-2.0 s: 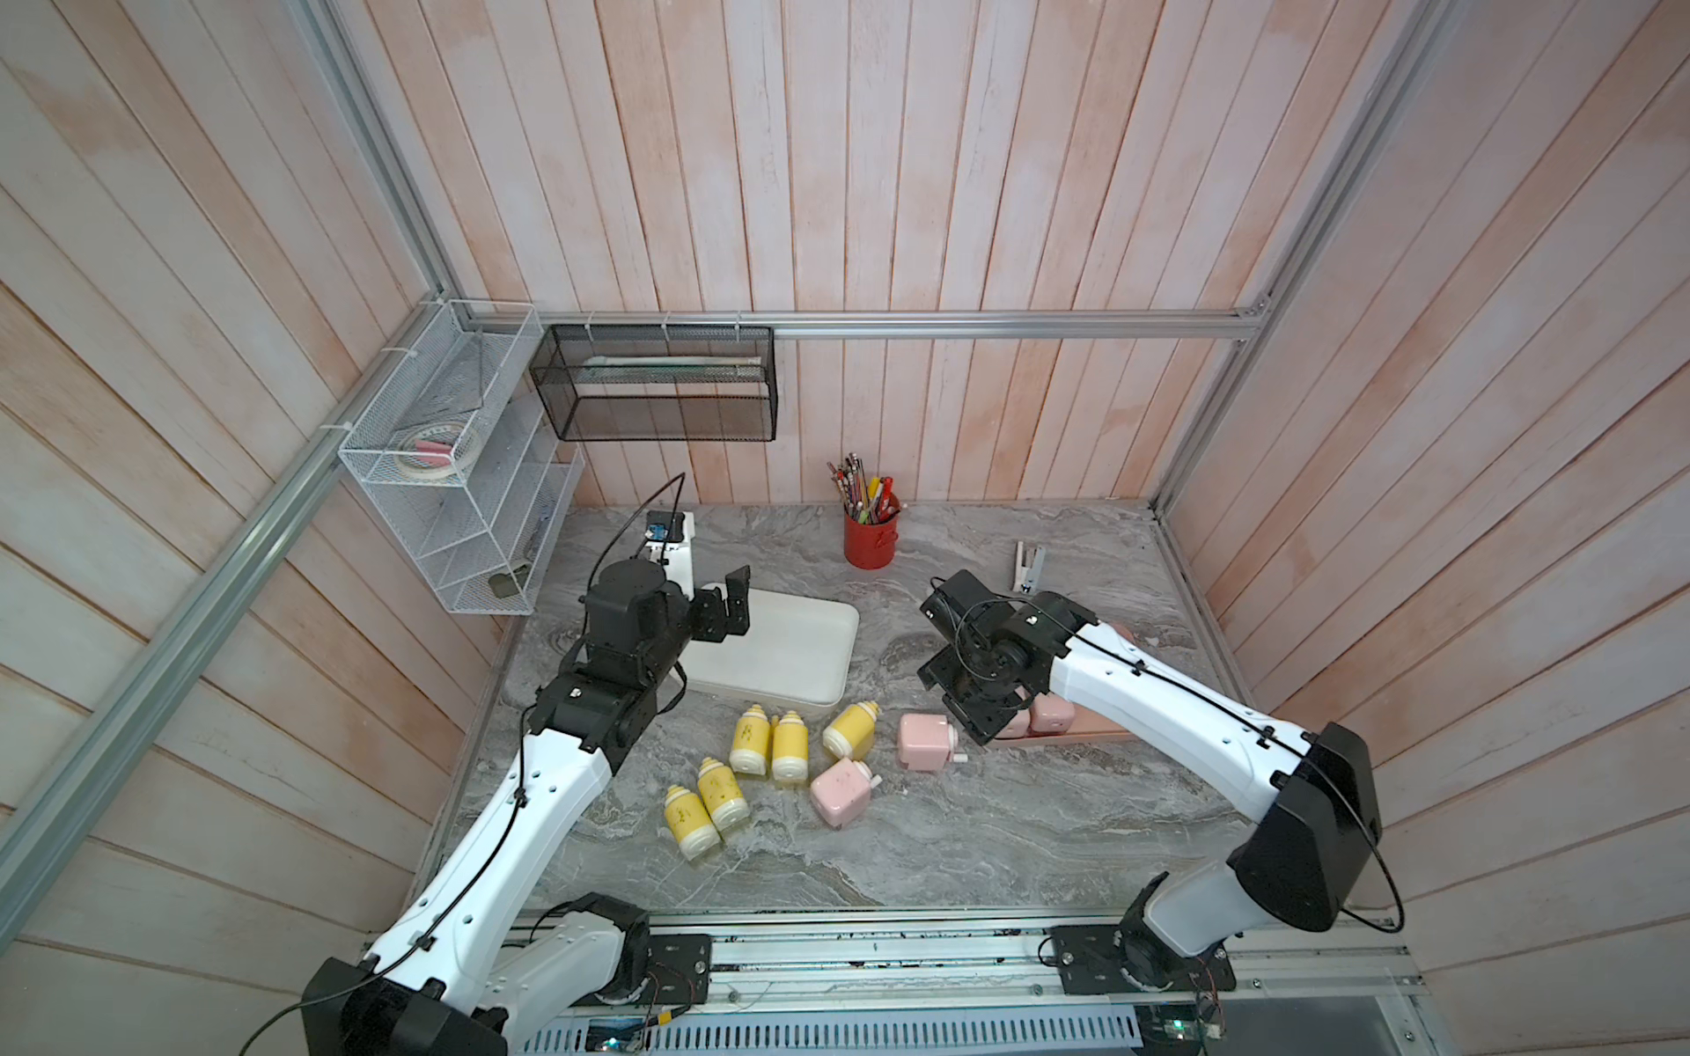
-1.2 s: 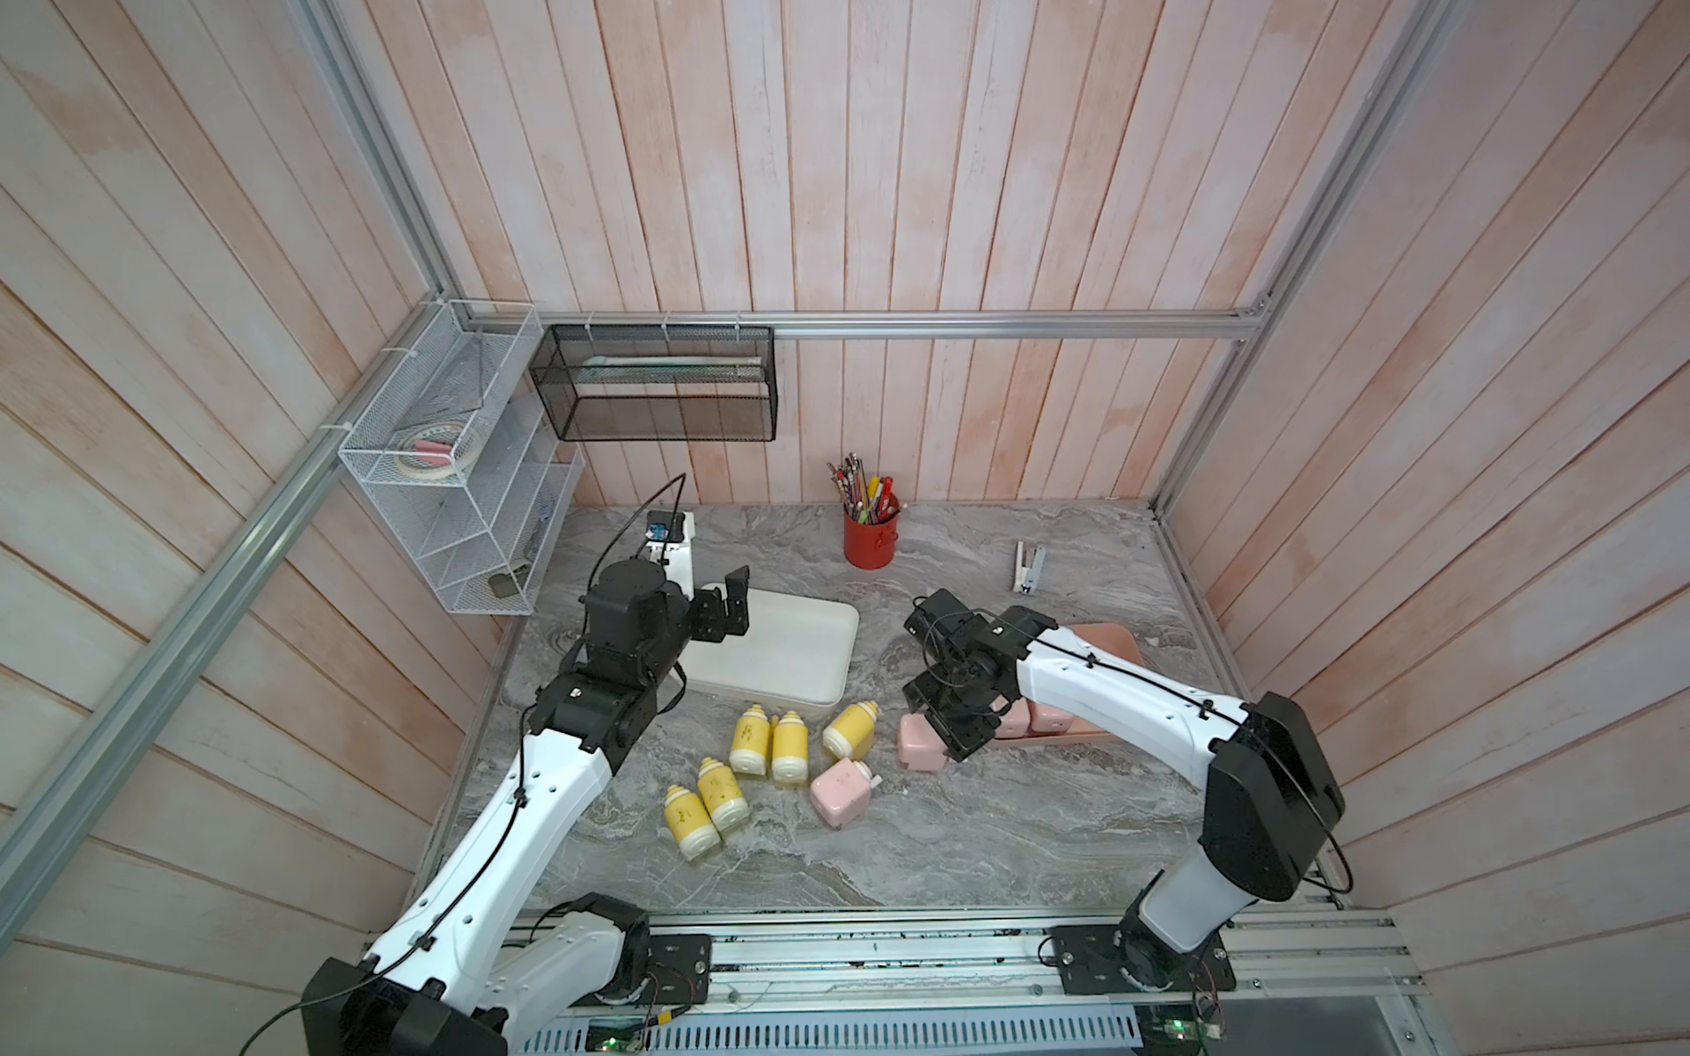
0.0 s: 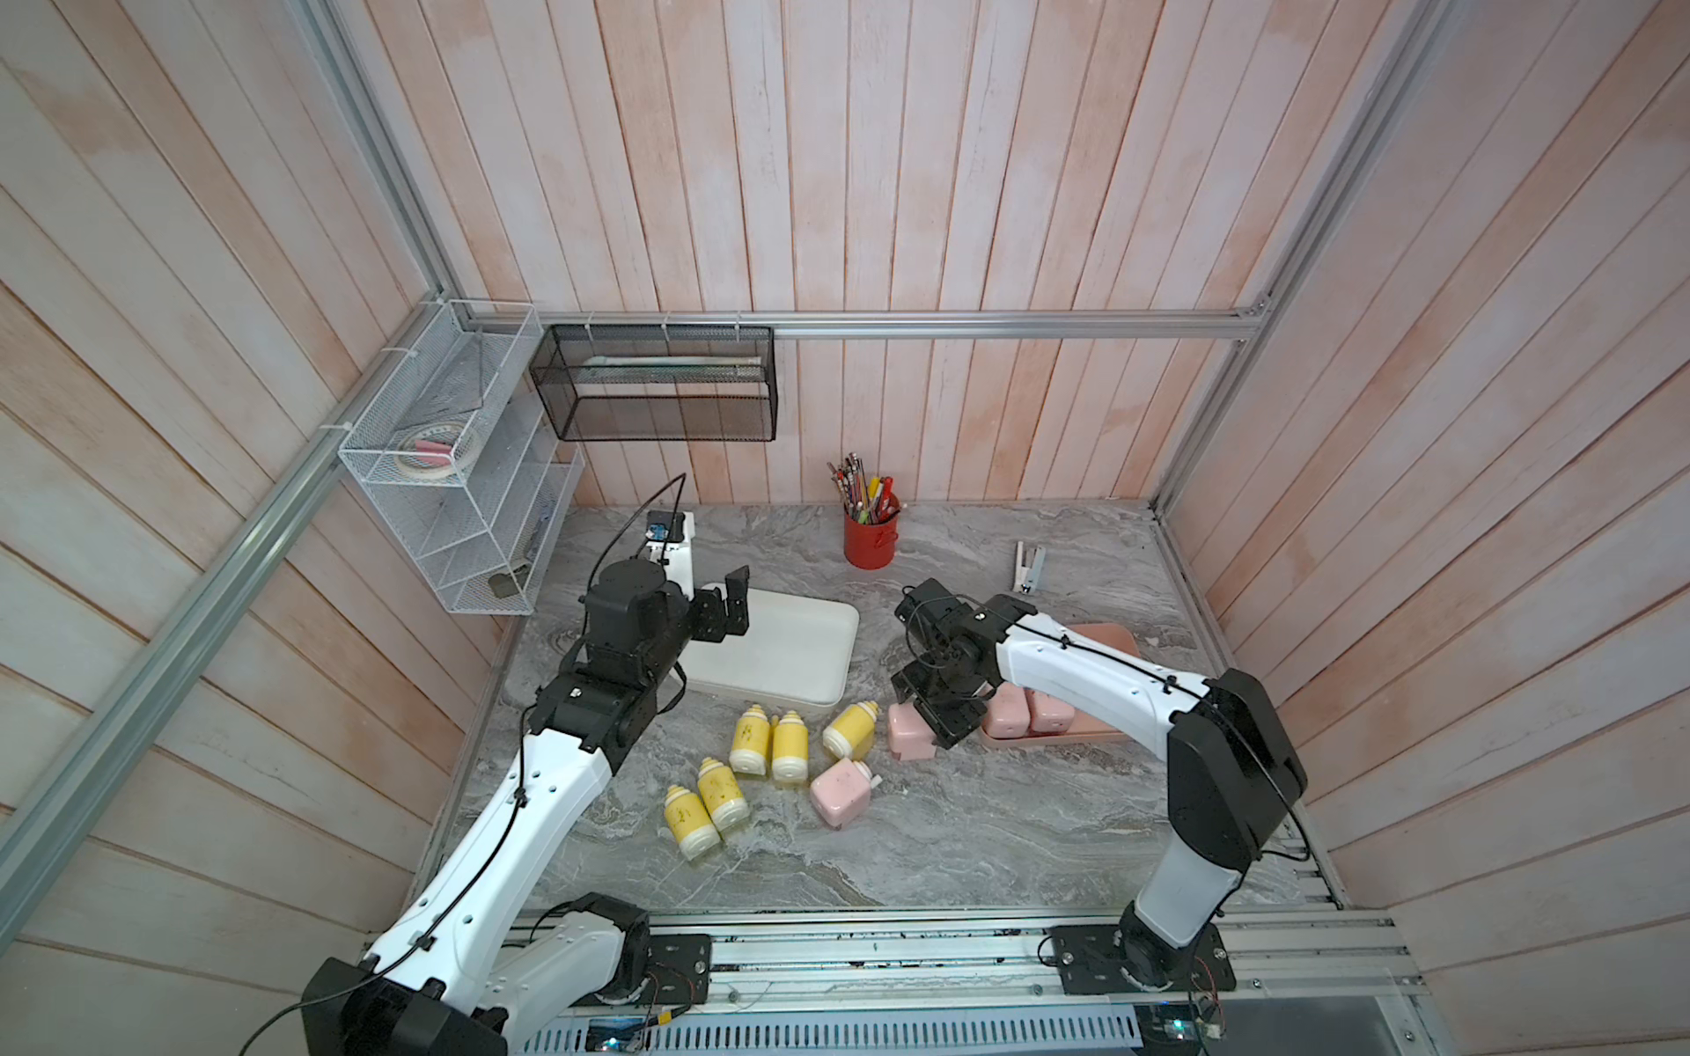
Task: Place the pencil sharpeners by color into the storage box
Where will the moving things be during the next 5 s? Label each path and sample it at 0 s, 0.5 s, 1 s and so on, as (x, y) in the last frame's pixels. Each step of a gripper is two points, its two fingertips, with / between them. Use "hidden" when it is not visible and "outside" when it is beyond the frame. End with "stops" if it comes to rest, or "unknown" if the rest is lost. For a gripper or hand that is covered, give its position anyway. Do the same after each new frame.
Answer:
pink pencil sharpener: (916, 731) (910, 729) (907, 729) (911, 731) (911, 732) (908, 734) (914, 746) (933, 752) (934, 705) (1043, 631) (1117, 632)
robot's right gripper: (903, 703)/(934, 741) (901, 703)/(932, 741) (901, 704)/(929, 736) (902, 690)/(941, 716) (900, 705)/(944, 732) (893, 714)/(935, 745) (901, 738)/(938, 760) (915, 754)/(952, 766) (897, 710)/(935, 707) (1015, 635)/(1057, 633) (1098, 640)/(1142, 639)

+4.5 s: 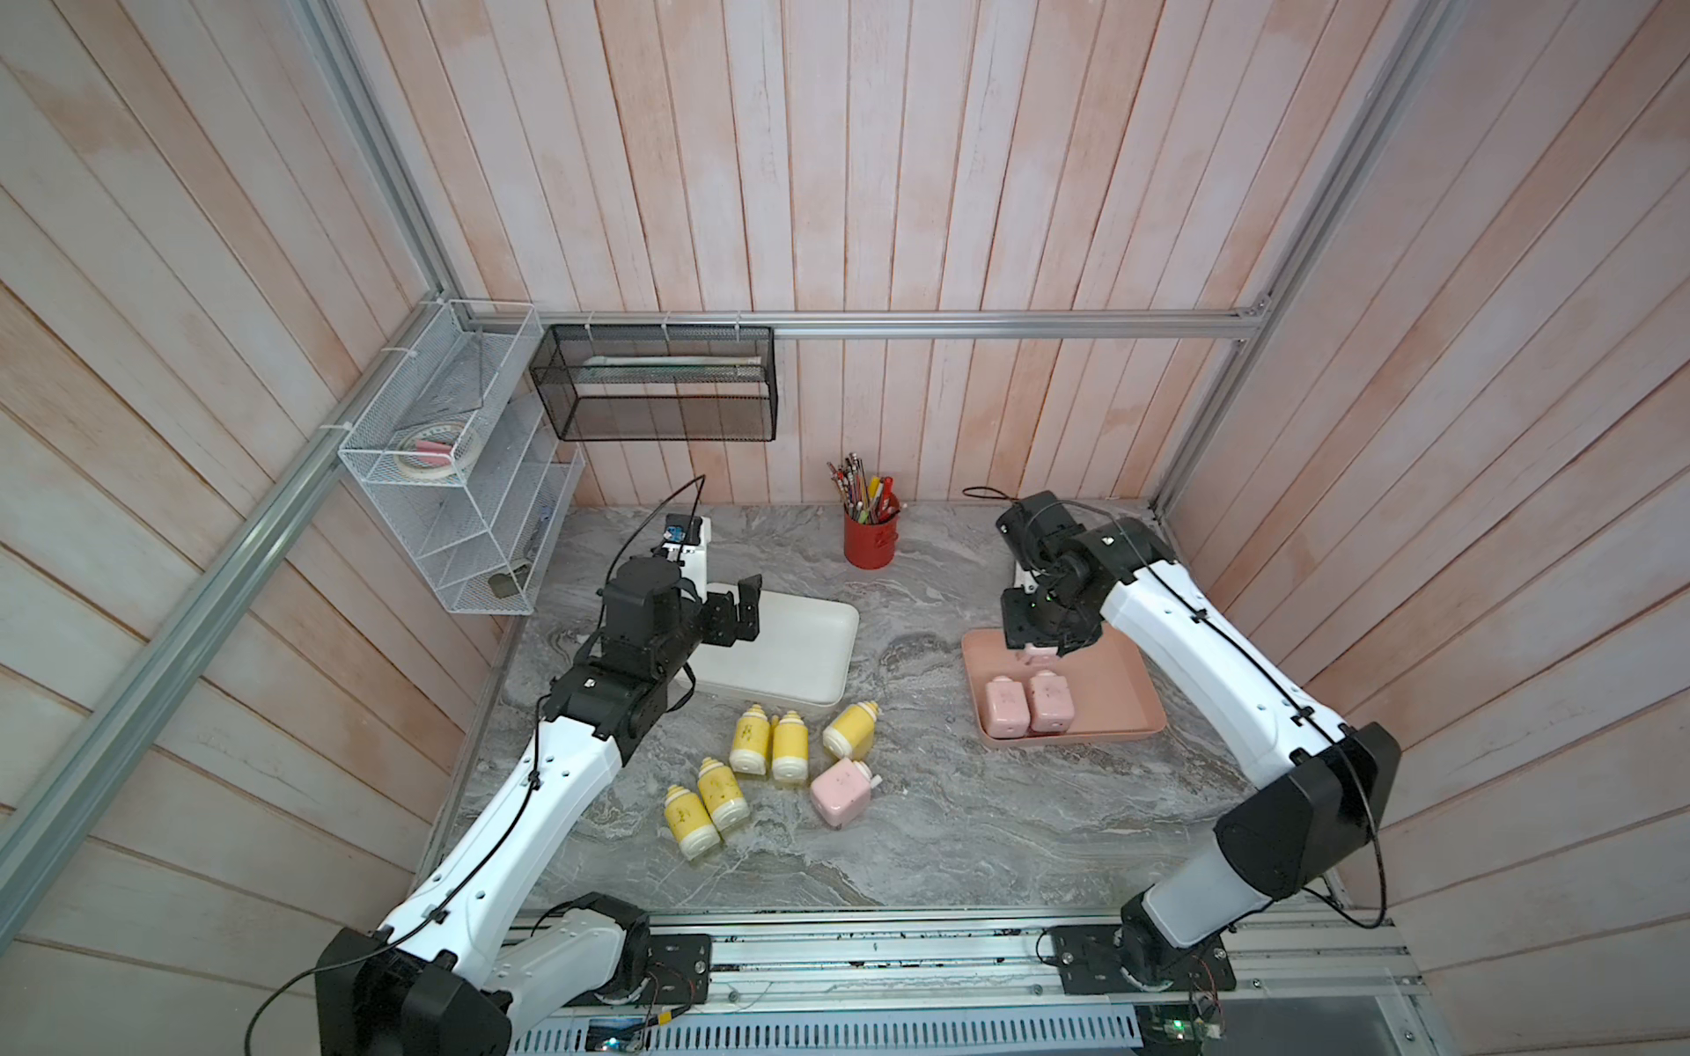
pink pencil sharpener: (1043, 631) (1117, 632) (1118, 660) (1110, 675) (1102, 689) (1097, 693) stops
robot's right gripper: (1015, 635)/(1057, 633) (1098, 640)/(1142, 639) (1089, 673)/(1129, 669) (1082, 684)/(1120, 681) (1075, 695)/(1112, 693) stops

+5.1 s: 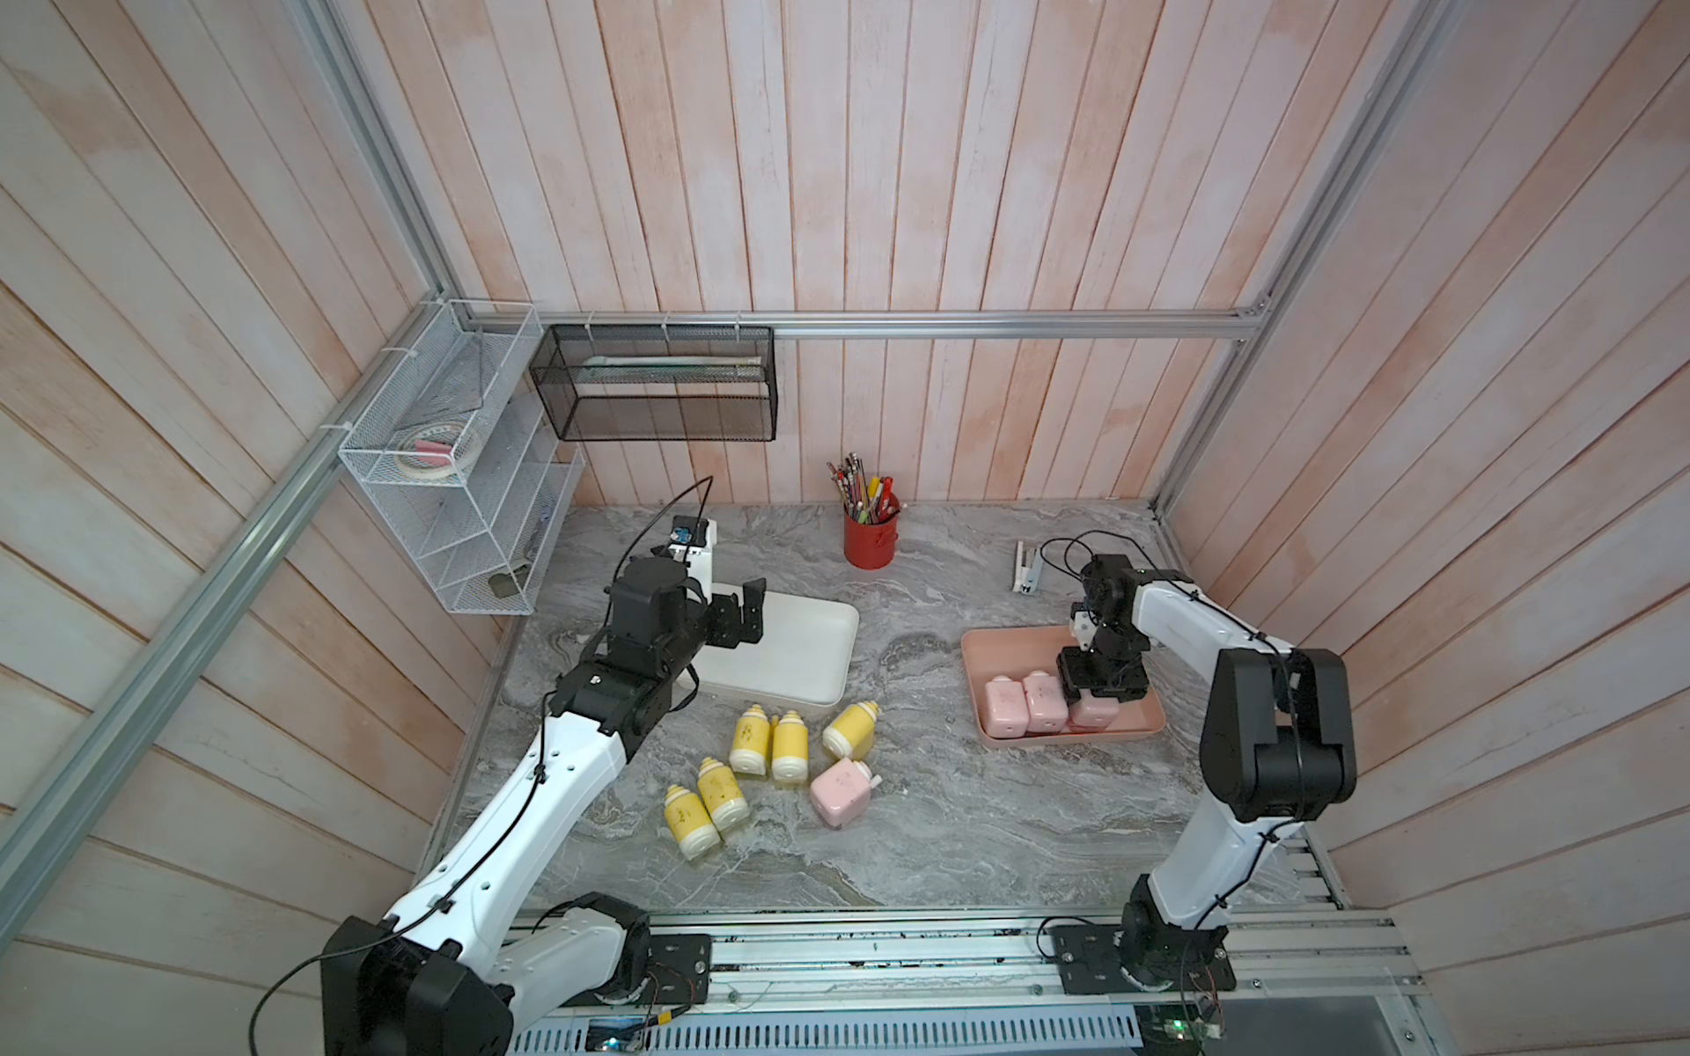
pink pencil sharpener: (842, 792) (842, 792) (842, 792) (842, 792) (842, 792) (842, 792) (842, 792) (841, 792) (846, 800) (882, 815) (917, 810)
robot's right gripper: (1065, 703)/(1104, 703) (1075, 672)/(1117, 672) (1065, 629)/(1114, 628) (960, 676)/(1007, 673) (859, 754)/(910, 763) (836, 771)/(889, 797) (818, 767)/(867, 794) (820, 769)/(866, 796) (827, 784)/(870, 809) (859, 803)/(895, 824) (911, 804)/(950, 819)

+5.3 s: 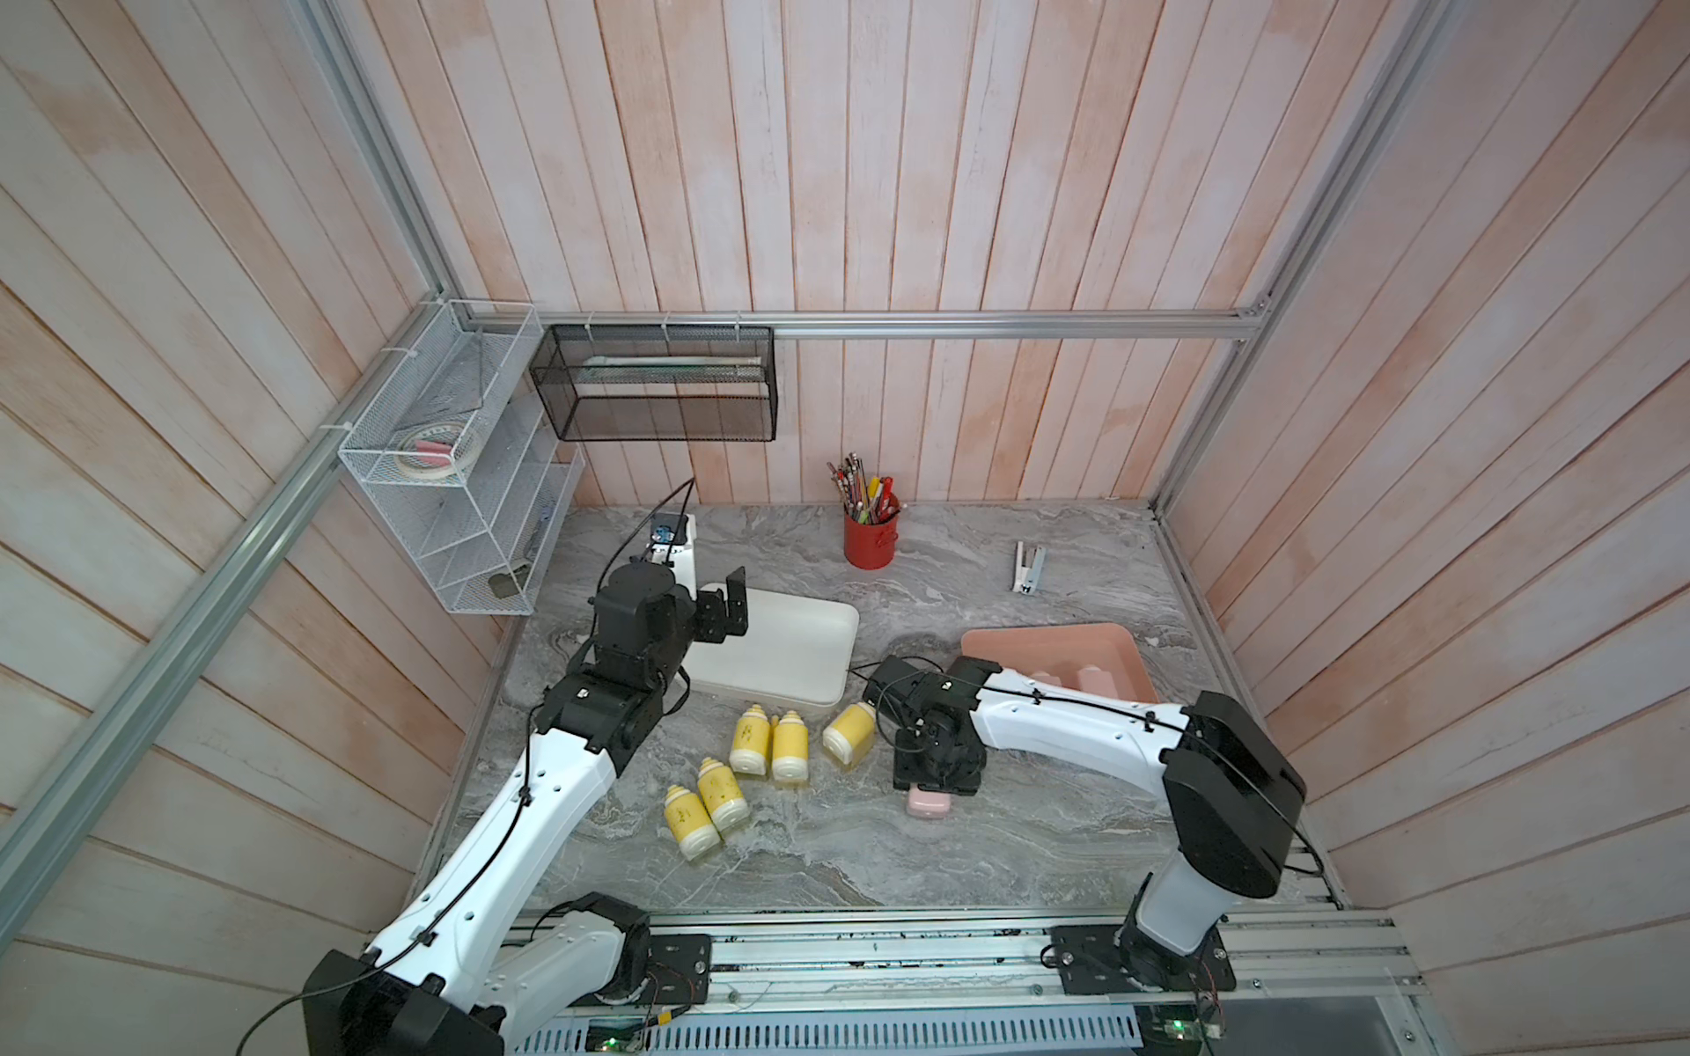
pink pencil sharpener: (929, 789) (927, 784) (932, 781) (932, 776) (985, 657) (1093, 627) (1143, 624) (1157, 640) (1148, 663) (1146, 672) (1143, 677)
robot's right gripper: (907, 784)/(946, 787) (902, 788)/(943, 780) (911, 789)/(948, 780) (910, 782)/(947, 773) (958, 660)/(997, 655) (1086, 632)/(1128, 630) (1134, 626)/(1177, 624) (1132, 649)/(1172, 645) (1121, 676)/(1160, 674) (1120, 683)/(1158, 682) (1116, 689)/(1153, 688)

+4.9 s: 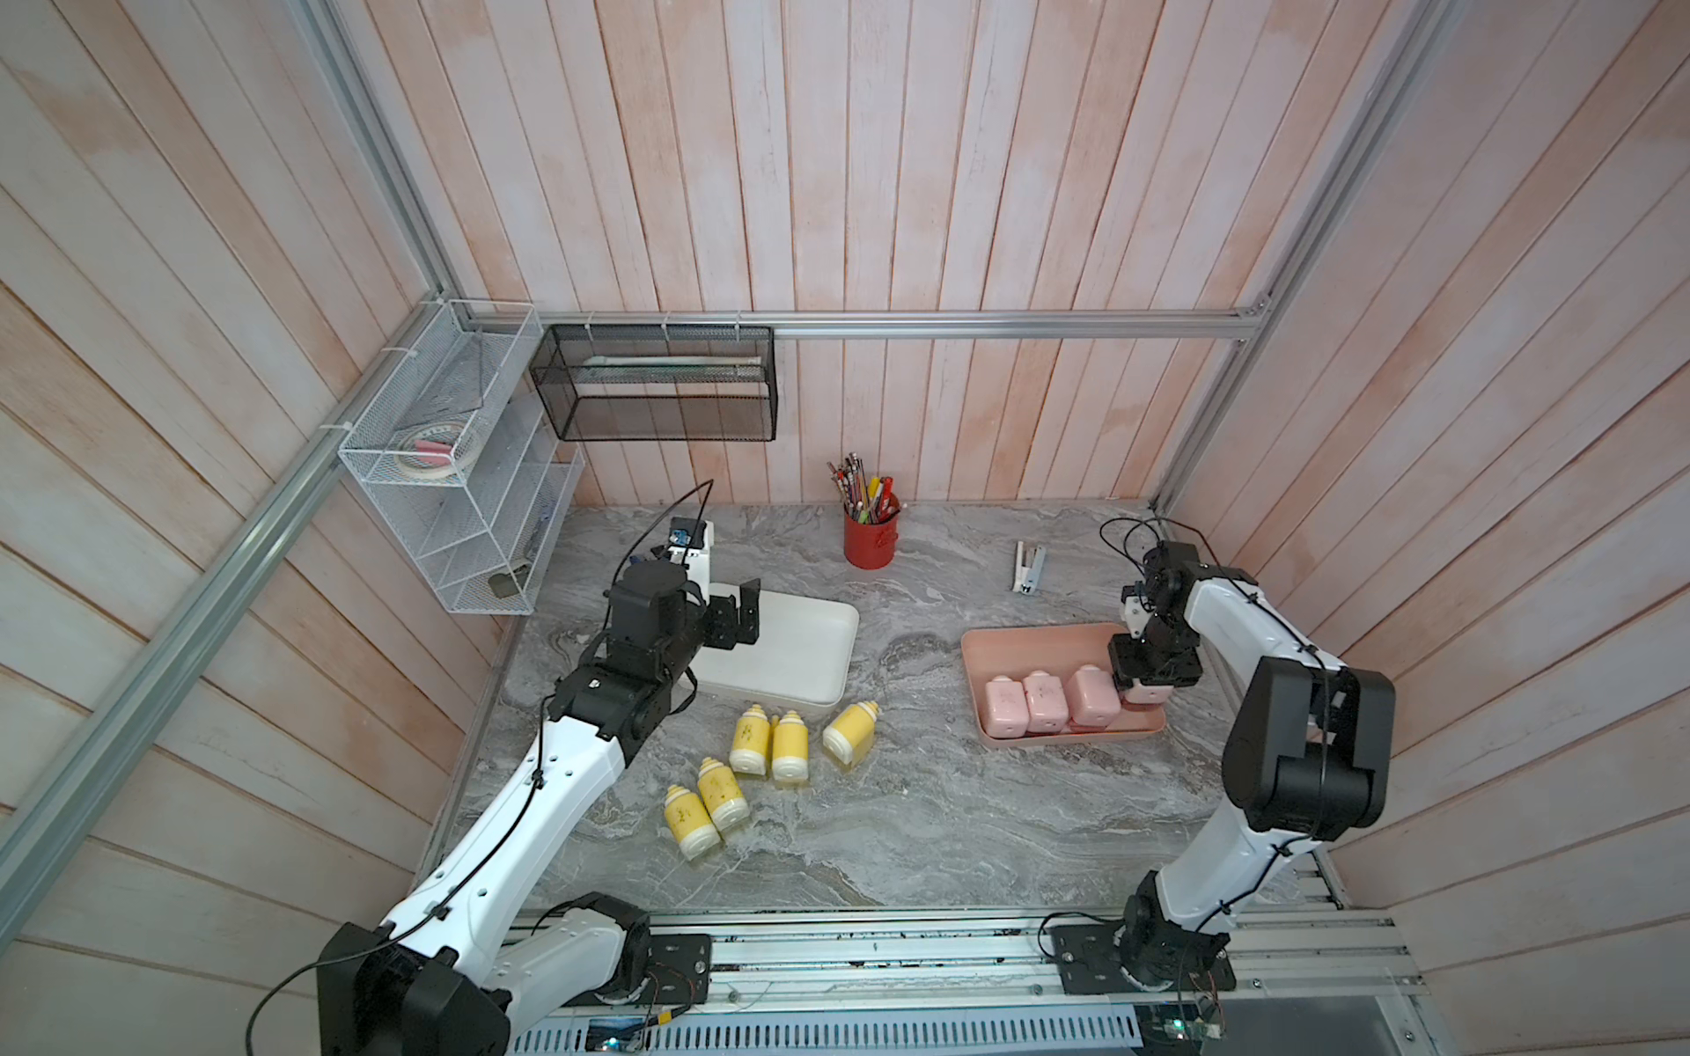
robot's right gripper: (1116, 687)/(1154, 686) (1115, 693)/(1152, 693) (1112, 699)/(1148, 698) (1108, 702)/(1148, 701) (1107, 701)/(1153, 700) (1121, 689)/(1170, 687) (1126, 680)/(1174, 677) (1120, 673)/(1167, 669) (1118, 646)/(1166, 644) (1073, 621)/(1121, 616) (1004, 613)/(1039, 612)

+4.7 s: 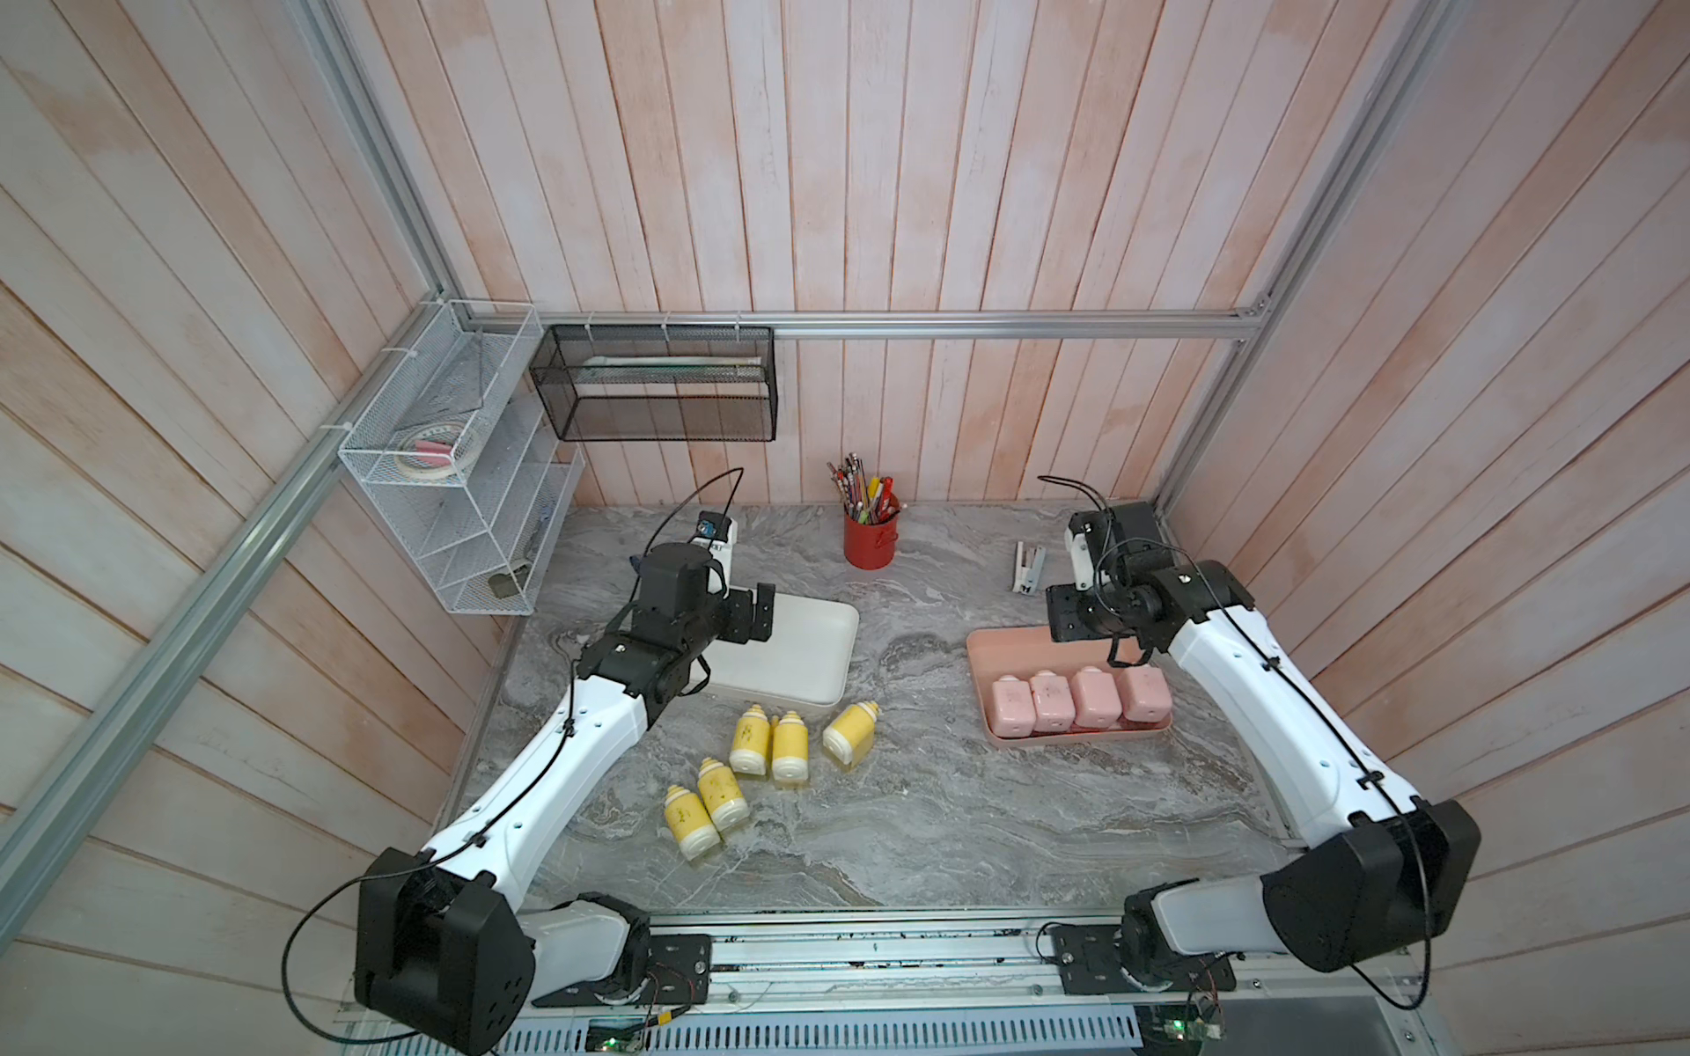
robot's left gripper: (706, 578)/(773, 590) (688, 578)/(742, 589) (659, 620)/(700, 618) (672, 636)/(696, 633) (680, 653)/(693, 652) (700, 677)/(712, 675) (690, 674)/(723, 668) (687, 630)/(731, 626) (795, 662)/(843, 681) (823, 714)/(870, 742) (835, 720)/(877, 744)
robot's right gripper: (1050, 615)/(1094, 611) (968, 625)/(1001, 623) (948, 628)/(979, 627) (943, 624)/(973, 622) (939, 625)/(968, 624) (939, 629)/(968, 628) (939, 636)/(968, 634) (948, 633)/(979, 631) (981, 644)/(1013, 643) (1019, 666)/(1052, 668) (1032, 674)/(1065, 677)

